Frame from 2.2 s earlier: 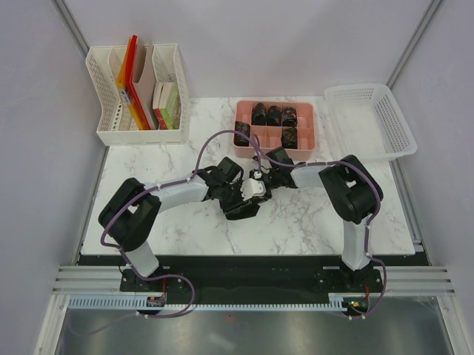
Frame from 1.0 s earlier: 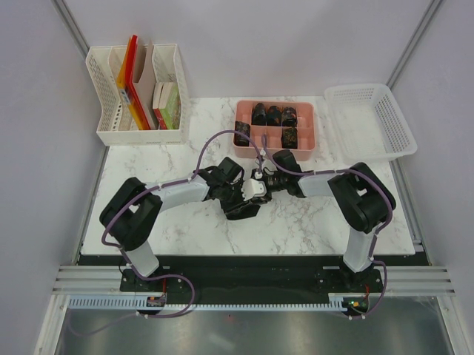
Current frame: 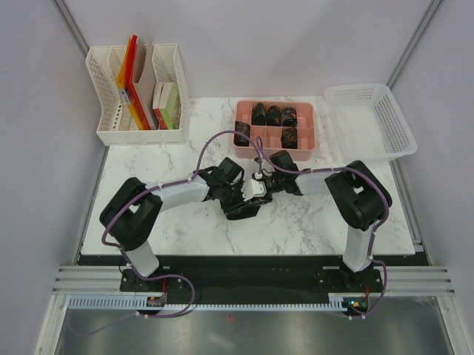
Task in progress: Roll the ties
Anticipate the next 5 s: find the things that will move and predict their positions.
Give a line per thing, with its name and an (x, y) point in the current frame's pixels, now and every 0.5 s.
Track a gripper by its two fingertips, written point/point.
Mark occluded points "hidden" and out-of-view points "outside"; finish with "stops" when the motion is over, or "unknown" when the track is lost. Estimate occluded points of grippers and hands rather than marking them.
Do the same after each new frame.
robot's right gripper: (242, 206)/(242, 206) (243, 206)/(243, 206) (245, 210)/(245, 210) (250, 211)/(250, 211) (249, 211)/(249, 211) (248, 208)/(252, 210) (244, 207)/(249, 210) (243, 207)/(249, 210) (242, 207)/(247, 210) stops

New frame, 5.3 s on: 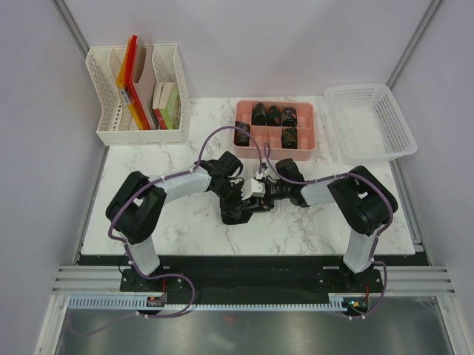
robot's left gripper: (238, 212)/(239, 217) (238, 211)/(238, 217) (237, 207)/(238, 216) (239, 205)/(241, 215) (236, 202)/(240, 216) (228, 200)/(238, 215) (213, 203)/(233, 204) (216, 215)/(237, 207) (223, 214)/(242, 206) (226, 214)/(243, 208) (235, 210)/(236, 210)

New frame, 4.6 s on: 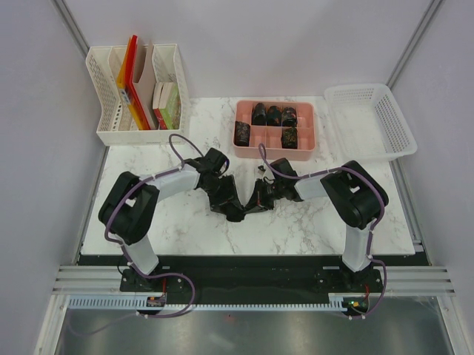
dark rolled tie: (236, 214) (234, 211) (242, 186) (270, 124) (267, 123) (256, 130) (255, 134) (257, 136) stops
robot's left gripper: (229, 213)/(242, 208) (234, 211)/(237, 209) (237, 192)/(242, 191) (278, 117)/(284, 117) (266, 122)/(271, 121) (255, 132)/(259, 131) (253, 135)/(258, 134) (257, 138)/(263, 138) (257, 140)/(263, 140) (254, 137)/(267, 138) (252, 127)/(267, 129)
robot's right gripper: (244, 212)/(244, 212) (243, 212)/(244, 212) (252, 182)/(265, 190) (287, 142)/(300, 151) (288, 150)/(301, 160) stops

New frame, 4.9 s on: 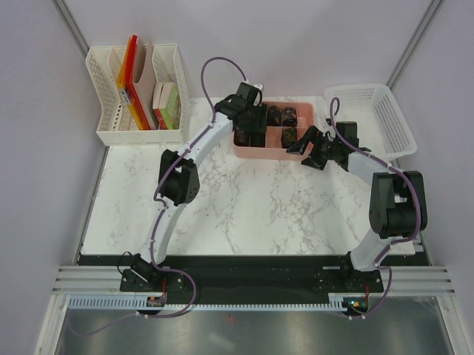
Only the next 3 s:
robot's left gripper: (252, 129)/(267, 131) (252, 130)/(258, 130) (256, 132)/(261, 132) (258, 133)/(261, 134) (260, 129)/(263, 129) (250, 118)/(269, 124) (203, 113)/(221, 117)
robot's right gripper: (288, 151)/(301, 162) (288, 152)/(301, 163) (288, 152)/(301, 163) (288, 152)/(302, 163) (289, 152)/(302, 163) (290, 151)/(303, 161) (309, 132)/(326, 138)

